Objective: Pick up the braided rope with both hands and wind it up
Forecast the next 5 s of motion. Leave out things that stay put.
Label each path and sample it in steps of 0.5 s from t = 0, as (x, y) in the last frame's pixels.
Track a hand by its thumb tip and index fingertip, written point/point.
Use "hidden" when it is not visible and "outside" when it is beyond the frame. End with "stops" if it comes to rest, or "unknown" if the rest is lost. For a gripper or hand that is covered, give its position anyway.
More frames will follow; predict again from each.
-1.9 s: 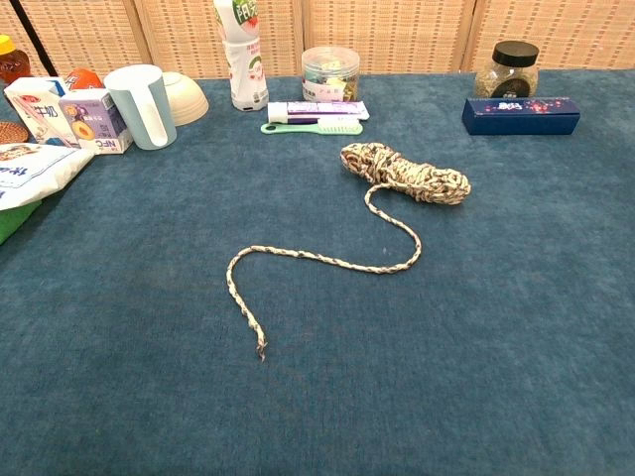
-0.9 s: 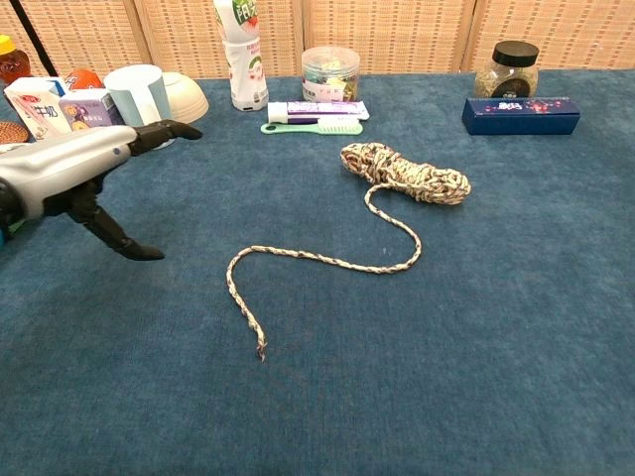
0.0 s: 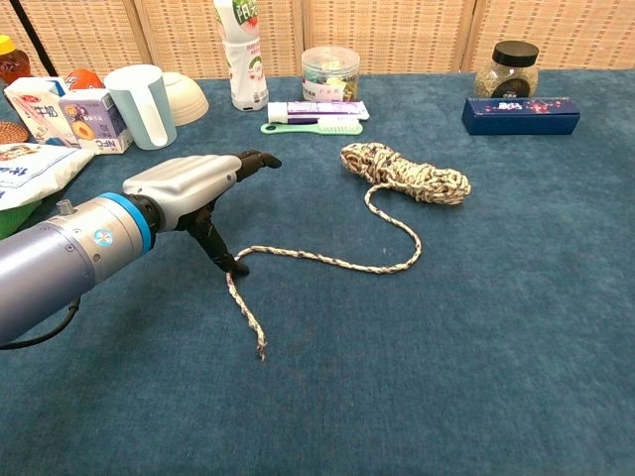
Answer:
braided rope bundle: (377, 201) (370, 198) (366, 197) (365, 196) (365, 196) (365, 196) (365, 196) (365, 196) (362, 193) (356, 181) (350, 175)
left robot hand: (247, 272)/(280, 165) (229, 242)/(258, 142) (220, 232)/(253, 140) (222, 227)/(245, 173) (227, 226)/(243, 193) (230, 227)/(242, 205) (232, 225)/(236, 216) (231, 225)/(232, 217) (218, 196)/(218, 189) (203, 140)/(203, 132) (190, 106)/(190, 99)

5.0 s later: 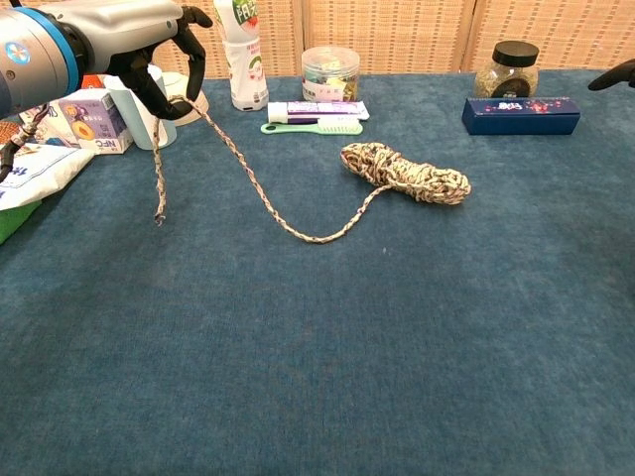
braided rope bundle: (350, 175) (347, 170) (343, 166) (340, 164) (336, 163) (332, 159) (327, 158) (314, 170) (299, 193) (284, 209) (245, 195)
left robot hand: (190, 106)/(190, 99) (178, 93)/(178, 87) (163, 74)/(162, 68) (154, 68)/(153, 62) (146, 66)/(145, 60) (140, 65)/(138, 59) (150, 52)/(147, 45) (162, 37)/(159, 29) outside outside outside
right robot hand: (633, 196)/(589, 87) (547, 191)/(509, 91) (480, 184)/(468, 95) (449, 208)/(442, 133) (429, 207)/(427, 146) (416, 198)/(415, 158) (404, 188)/(399, 164) (375, 199)/(368, 176) (343, 225)/(333, 199) (318, 247)/(305, 218) (276, 235)/(263, 202)

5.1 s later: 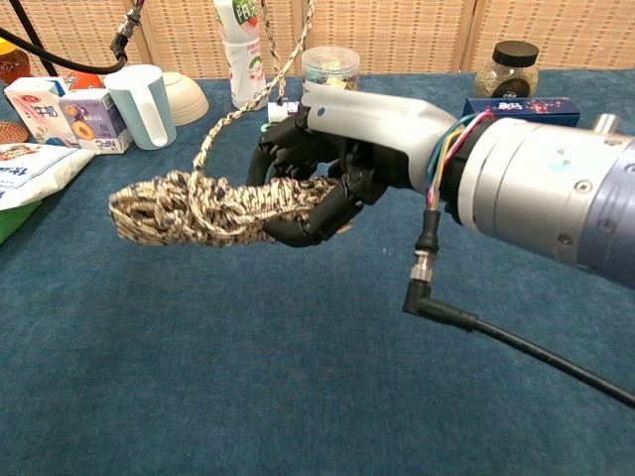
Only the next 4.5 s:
braided rope bundle: (234, 185) (244, 100) (268, 52) (296, 50) (324, 76) (340, 107) (332, 141) (309, 165) (275, 164) (278, 161)
left robot hand: outside (247, 4)/(245, 0) (207, 37)/(205, 28) (224, 64)/(222, 57) (222, 45)/(219, 37) (244, 22)/(241, 16) (266, 0)/(264, 0) (278, 0)/(275, 0) (267, 39)/(267, 31) (254, 73)/(253, 65)
right robot hand: (265, 226)/(252, 191) (276, 132)/(275, 95) (295, 60)/(301, 31) (324, 50)/(335, 22) (356, 84)/(365, 57) (367, 126)/(374, 100) (356, 170)/(357, 143) (339, 194)/(337, 167) (308, 194)/(302, 161) (309, 185)/(304, 154)

